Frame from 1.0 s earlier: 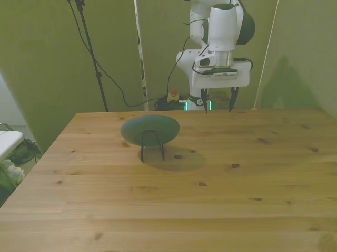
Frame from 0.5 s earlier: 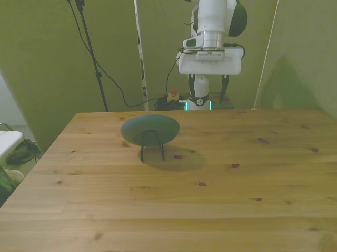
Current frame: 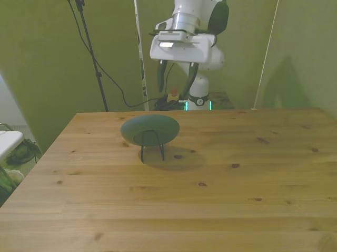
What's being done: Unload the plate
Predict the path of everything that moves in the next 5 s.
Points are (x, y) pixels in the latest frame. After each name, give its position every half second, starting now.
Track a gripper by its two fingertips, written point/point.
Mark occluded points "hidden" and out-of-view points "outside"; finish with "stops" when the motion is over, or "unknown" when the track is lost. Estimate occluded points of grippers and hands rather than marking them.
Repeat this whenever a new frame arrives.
green plate: (150, 130) (150, 130) (150, 130) (150, 130) (150, 130) (147, 131) (143, 134) (141, 132) (144, 114) (161, 98) (183, 123)
black wire plate stand: (152, 146) (152, 146) (152, 146) (152, 146) (152, 146) (150, 147) (146, 149) stops
gripper: (160, 91)/(182, 94) (141, 103)/(161, 107) (137, 111)/(156, 115) (150, 123)/(170, 128) (146, 123)/(166, 129) (149, 125)/(161, 129) (152, 126)/(157, 127) (153, 125)/(154, 125) (156, 106)/(156, 106) (181, 77)/(181, 78) (208, 114)/(209, 114)

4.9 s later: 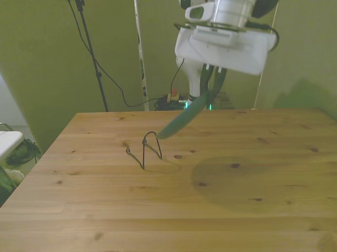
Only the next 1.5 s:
green plate: (183, 115) (183, 156) (174, 183) (167, 190)
gripper: (204, 102)/(205, 102) (206, 154)/(206, 154) (197, 189)/(197, 189) (198, 205)/(199, 205)

